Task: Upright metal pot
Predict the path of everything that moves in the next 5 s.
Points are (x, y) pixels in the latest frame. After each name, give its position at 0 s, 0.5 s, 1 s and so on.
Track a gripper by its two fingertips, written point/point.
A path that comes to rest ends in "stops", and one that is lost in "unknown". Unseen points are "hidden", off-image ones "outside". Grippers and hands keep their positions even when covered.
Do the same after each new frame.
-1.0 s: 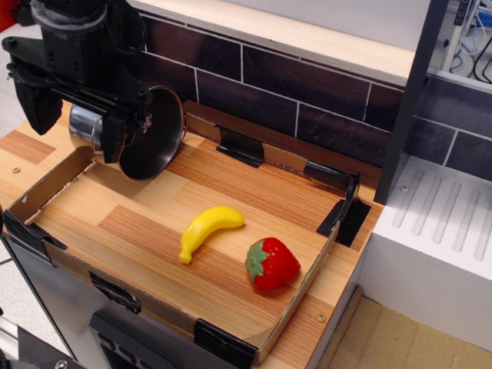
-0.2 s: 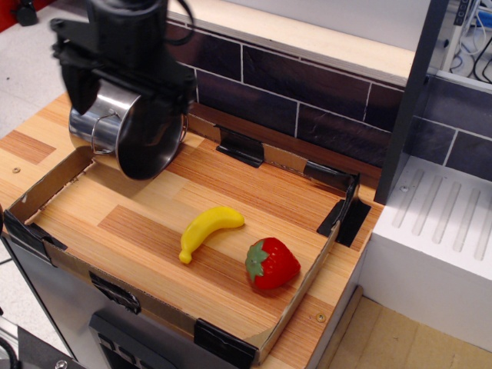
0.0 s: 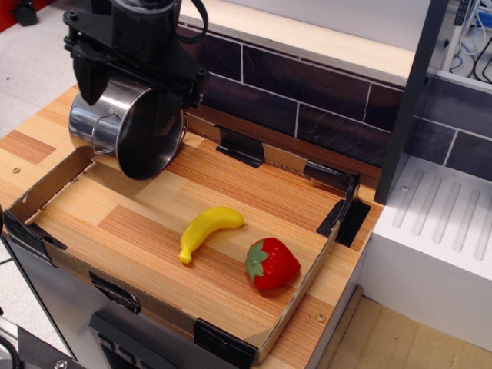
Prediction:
metal pot: (128, 129) (128, 129) (128, 129) (128, 129) (131, 127) (132, 121) (136, 116) (134, 126) (148, 141) (152, 143) (152, 144)
black robot gripper: (91, 103)/(161, 135) (96, 100)/(159, 134) (101, 108)/(161, 140) (89, 119)/(150, 148) (88, 128)/(131, 143) (84, 118)/(121, 133) (82, 103)/(110, 112) (64, 126)/(91, 134) (82, 129)/(110, 135) (80, 128)/(116, 136) (62, 108)/(120, 125)

